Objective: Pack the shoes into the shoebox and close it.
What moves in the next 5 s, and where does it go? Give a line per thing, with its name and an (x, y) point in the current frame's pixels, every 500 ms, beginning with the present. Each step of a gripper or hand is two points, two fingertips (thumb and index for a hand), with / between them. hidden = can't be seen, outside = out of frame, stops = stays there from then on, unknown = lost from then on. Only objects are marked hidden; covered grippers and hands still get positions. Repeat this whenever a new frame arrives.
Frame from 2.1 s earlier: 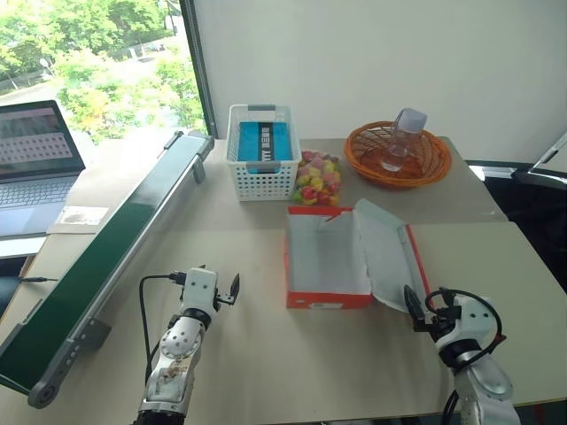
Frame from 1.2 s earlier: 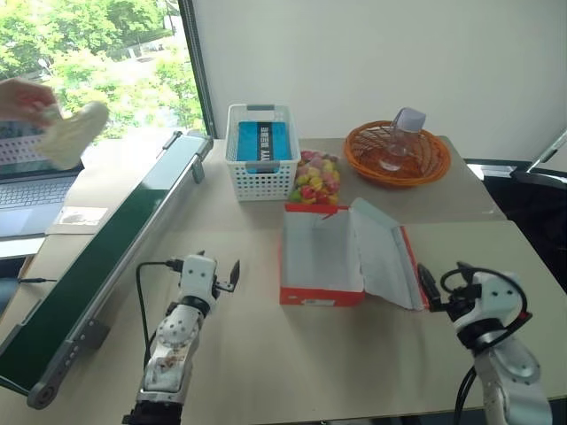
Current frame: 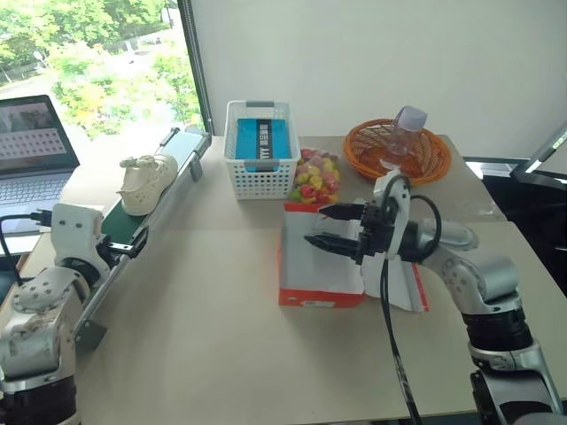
cream perforated shoe: (148, 183) (121, 217) (106, 230) (164, 184) (279, 144) (314, 163) (305, 173) (312, 171) (340, 169) (342, 242) (344, 252)
left gripper: (96, 217)/(148, 226) (75, 239)/(128, 247) (81, 239)/(125, 248) (143, 195)/(181, 205) (254, 158)/(285, 172) (287, 174)/(316, 191) (282, 186)/(310, 202) (272, 193)/(300, 210) (230, 215)/(259, 233) (237, 229)/(262, 250) (237, 233)/(264, 253)
right gripper: (304, 236)/(318, 210) (301, 240)/(315, 212) (307, 237)/(321, 210) (313, 206)/(329, 185) (323, 143)/(335, 141) (321, 171)/(334, 169) (309, 185)/(323, 179) (317, 171)/(330, 168) (352, 160)/(362, 155) (347, 230)/(356, 219) (340, 243)/(347, 229)

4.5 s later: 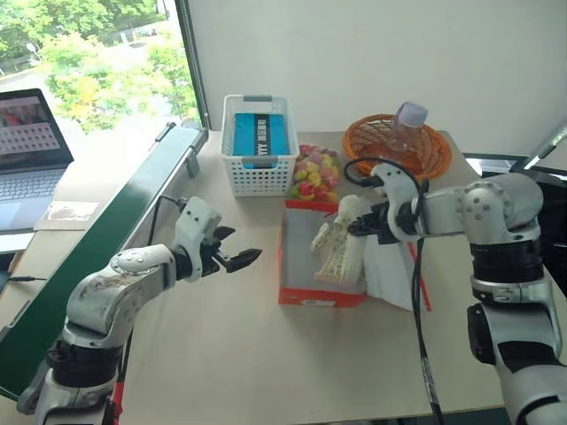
cream perforated shoe: (342, 242) (344, 252) (345, 260) (344, 261) (345, 261) (345, 261) (345, 261) (348, 262) (352, 263) (350, 262) (346, 261)
cream perforated shoe: hidden hidden hidden hidden (41, 126) (158, 145) (140, 169) (141, 180) (141, 192) (175, 178) (235, 177)
red shoebox with hinged lid: (349, 254) (358, 255) (365, 256) (361, 260) (360, 260) (360, 260) (359, 260) (363, 261) (366, 261) (366, 261) (362, 259)
left gripper: (237, 229)/(262, 250) (237, 233)/(264, 253) (238, 235)/(266, 256) (234, 232)/(262, 252) (195, 225)/(229, 239) (124, 217)/(170, 224) (78, 207)/(129, 212) (98, 199)/(141, 204) (118, 191)/(153, 197) (163, 168)/(192, 173) (226, 165)/(253, 172)
right gripper: (347, 230)/(356, 219) (340, 243)/(347, 229) (334, 245)/(341, 229) (328, 213)/(342, 196) (304, 232)/(321, 206) (293, 247)/(306, 215) (298, 235)/(316, 210) (301, 234)/(320, 209) (304, 233)/(324, 209) (307, 220)/(326, 201) (316, 186)/(332, 175)
human hand: outside outside outside outside (55, 145)/(42, 128) (118, 138)/(126, 108) outside outside outside outside outside

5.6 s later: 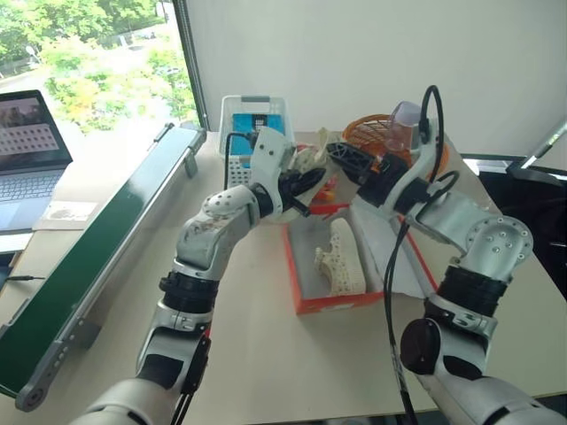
cream perforated shoe: (342, 259) (342, 259) (343, 259) (343, 259) (345, 259) (347, 259) (346, 259) (351, 265) (356, 269) (358, 268) (361, 267)
cream perforated shoe: (307, 174) (318, 175) (325, 177) (332, 190) (339, 235) (333, 237) (322, 243) (324, 260) (325, 274) stops
left gripper: (301, 161)/(326, 170) (305, 165)/(328, 174) (294, 174)/(316, 187) (249, 195)/(280, 217) (247, 205)/(277, 227) (245, 213)/(275, 234) (245, 215)/(275, 236) (246, 218)/(277, 239) (248, 221)/(279, 241) (252, 225)/(281, 248) (264, 230)/(285, 262)
right gripper: (327, 146)/(339, 143) (332, 148)/(344, 146) (337, 151)/(348, 148) (338, 159)/(349, 154) (334, 206)/(344, 197) (325, 208)/(334, 199) (312, 213)/(322, 204) (311, 234)/(320, 223) (307, 252)/(316, 239) (301, 250)/(311, 238) (326, 231)/(339, 220)

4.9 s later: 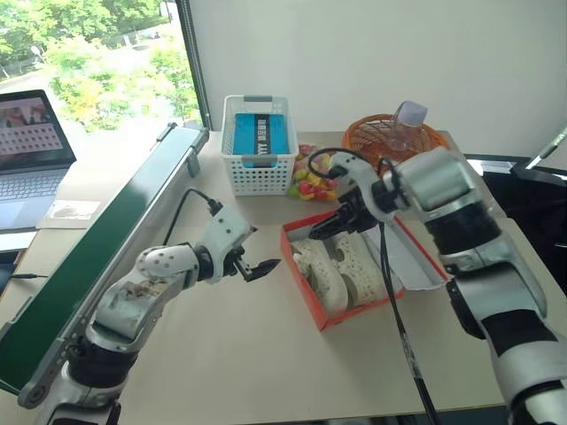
red shoebox with hinged lid: (361, 264) (366, 265) (364, 264) (363, 264) (364, 259) (376, 245) (359, 251) (339, 265) (342, 266) stops
left gripper: (258, 229)/(282, 259) (286, 231)/(298, 268) (296, 223)/(302, 263) (285, 217)/(291, 257) (272, 209)/(281, 250) (268, 214)/(277, 256) (253, 230)/(260, 270) (247, 235)/(257, 275) (251, 236)/(262, 276) (255, 237)/(266, 276) (251, 239)/(267, 273)
right gripper: (308, 236)/(315, 226) (391, 235)/(420, 222) (436, 304)/(457, 299) (414, 313)/(426, 313) (409, 284)/(415, 279) (449, 220)/(456, 214) (436, 165)/(443, 159) (338, 214)/(346, 211) (354, 229)/(366, 215) (370, 243)/(385, 218) (391, 258)/(412, 231)

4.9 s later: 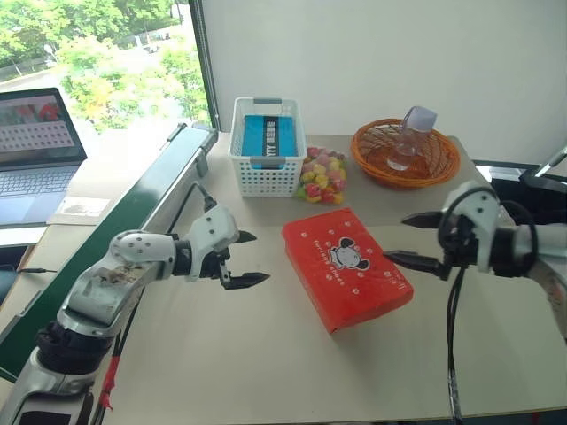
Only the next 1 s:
red shoebox with hinged lid: (346, 268) (342, 267) (335, 264)
left gripper: (258, 238)/(270, 276) (225, 243)/(254, 259) (204, 271)/(239, 278)
right gripper: (383, 254)/(400, 221) (426, 273)/(460, 270) (403, 285)/(439, 286)

